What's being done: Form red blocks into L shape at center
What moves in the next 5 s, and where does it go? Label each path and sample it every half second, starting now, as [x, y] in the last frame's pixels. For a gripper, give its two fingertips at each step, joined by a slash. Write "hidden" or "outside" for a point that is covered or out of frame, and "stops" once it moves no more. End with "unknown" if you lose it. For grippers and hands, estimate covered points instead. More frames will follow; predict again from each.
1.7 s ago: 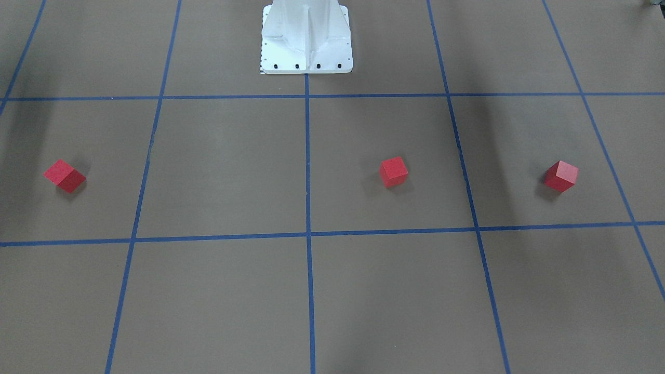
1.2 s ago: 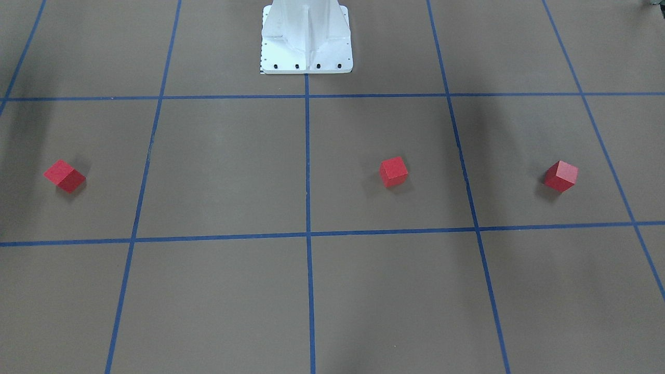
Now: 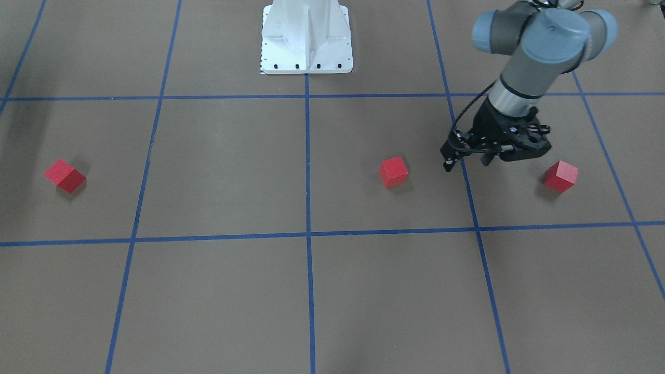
red cube block: [393, 171] [393, 171] [393, 172] [394, 172] [390, 170] [364, 186] [338, 201] [312, 217] [312, 217] [312, 217] hidden
robot's left gripper: [484, 165]/[449, 169] [429, 166]/[396, 173] [410, 172]/[378, 179] [411, 174]/[381, 181] [401, 176]/[382, 181] [368, 190]/[346, 192] [326, 220]/[303, 221] [324, 224]/[302, 225] stops

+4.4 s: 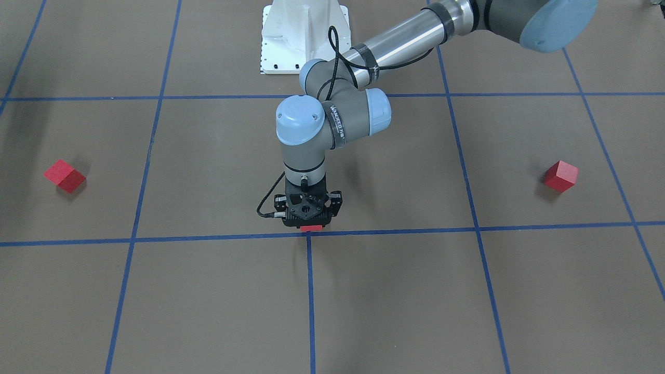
robot's left gripper: [322, 225]/[300, 226] [323, 225]/[300, 226] [330, 222]/[292, 224] [338, 230]/[298, 232] [397, 234]/[356, 234] [478, 227]/[435, 224] [489, 227]/[445, 223] stops
robot's right gripper: outside outside outside outside outside [50, 158]/[7, 175] [64, 155]/[25, 176] [78, 159]/[41, 182] [82, 165]/[47, 188] stops

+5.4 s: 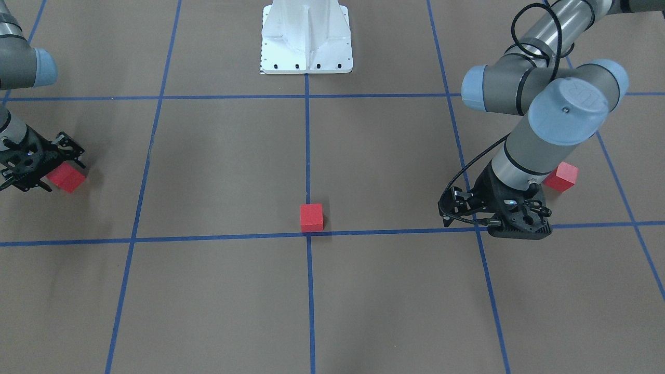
red cube block: [65, 177] [65, 177] [65, 176] [101, 175] [144, 174] [188, 172] [242, 163] [296, 154] [300, 165] [305, 176] [307, 184]
robot's left gripper: [489, 226]/[447, 223] [489, 226]/[446, 223] [488, 226]/[446, 223] [491, 226]/[449, 223] [504, 222]/[462, 217] [511, 216]/[469, 210] stops
robot's right gripper: [82, 168]/[51, 190] [80, 165]/[50, 187] [76, 170]/[55, 185] [68, 171]/[47, 186] [112, 183]/[91, 197] [206, 163]/[184, 174] [269, 142]/[248, 149] [307, 152]/[286, 157] [316, 166]/[295, 169] [315, 177]/[294, 179] [319, 187]/[298, 189]

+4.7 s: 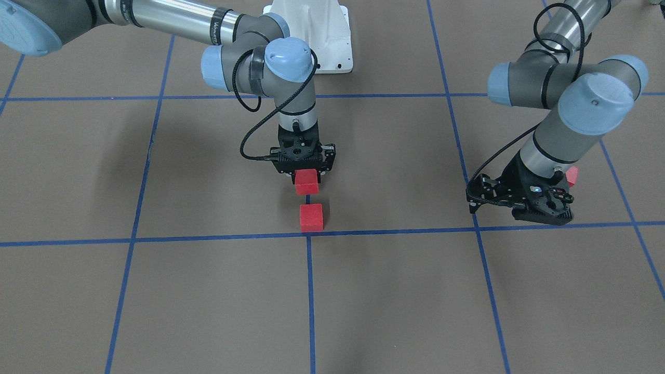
red cube block: [306, 181] [307, 187] [307, 192] [308, 197] [308, 198] [308, 200] [308, 202] stops
robot's right gripper: [318, 182]/[296, 183] [318, 191]/[296, 192] [317, 197]/[296, 198] [319, 198]/[297, 199] [318, 200]/[297, 200] [319, 202]/[297, 203] [319, 203]/[298, 204] [319, 204]/[297, 205] stops

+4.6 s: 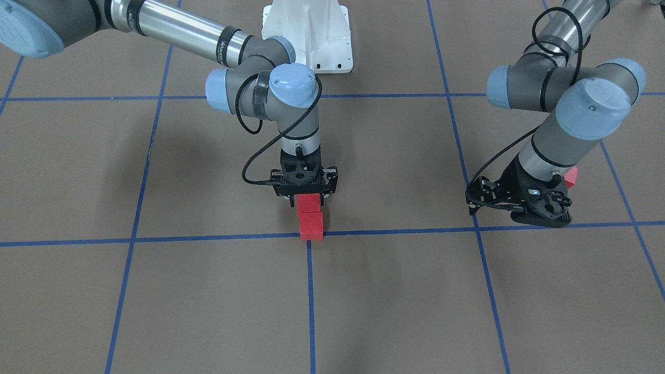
robot's left gripper: [513, 218]/[472, 212] [513, 218]/[472, 212] [515, 219]/[475, 212] [545, 215]/[505, 206] [590, 191]/[553, 181] [603, 184]/[567, 176] [587, 183]/[551, 172] [581, 184]/[545, 170] [608, 180]/[570, 168] [609, 180]/[574, 171] [601, 182]/[567, 175]
robot's right gripper: [321, 204]/[294, 206] [322, 205]/[293, 207] [325, 207]/[286, 211] [301, 219]/[260, 225] [263, 224]/[220, 230] [254, 224]/[212, 229] [251, 224]/[209, 229] [250, 223]/[209, 228] [251, 222]/[210, 226] stops

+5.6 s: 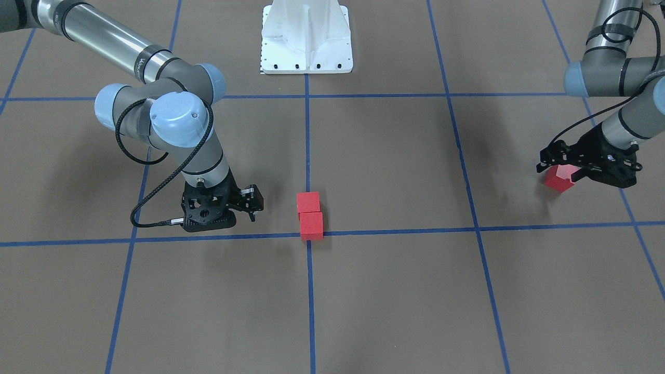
red cube block: [560, 176] [561, 176] [561, 177] [560, 178] [560, 177] [559, 177] [560, 176] [561, 175] [562, 174] [549, 169] [536, 164]
robot's left gripper: [571, 179]/[538, 170] [571, 180]/[538, 169] [585, 185]/[549, 173] [595, 190]/[557, 178] [588, 190]/[551, 179] [579, 187]/[542, 176] [575, 189]/[540, 177] [576, 189]/[542, 178] [569, 182]/[549, 176] [562, 168]/[540, 167] [544, 171]/[524, 176]

